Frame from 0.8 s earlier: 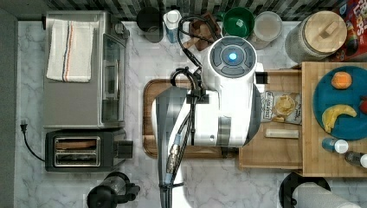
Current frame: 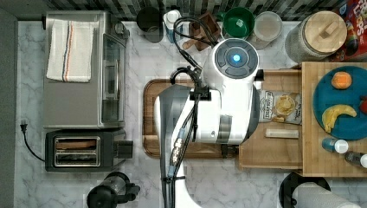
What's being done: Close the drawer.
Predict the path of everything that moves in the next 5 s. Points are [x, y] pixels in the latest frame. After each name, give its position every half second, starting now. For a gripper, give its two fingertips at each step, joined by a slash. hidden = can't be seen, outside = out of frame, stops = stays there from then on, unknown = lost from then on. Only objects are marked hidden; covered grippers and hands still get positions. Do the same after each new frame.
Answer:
wooden drawer with black handle: [271, 119] [271, 119] [271, 119] [271, 119] [273, 119] [276, 119] [279, 119] [290, 119] [302, 119] [322, 119] [327, 119]
bag of potato chips: [278, 107] [278, 107] [278, 107] [278, 107] [280, 107] [283, 107] [286, 107] [297, 107] hidden hidden hidden
stick of butter: [282, 133] [282, 133] [282, 133] [282, 133] [284, 133] [287, 133] [290, 133] [300, 133] hidden hidden hidden
robot gripper: [217, 78]/[222, 78] [197, 88]/[201, 87] [184, 96]/[188, 94] [185, 100]/[189, 98] [198, 102]/[202, 99] [215, 102]/[218, 99] [231, 103]/[235, 100] [242, 102]/[246, 99] [259, 104]/[263, 101] [285, 108]/[289, 105] [291, 106]/[295, 103]

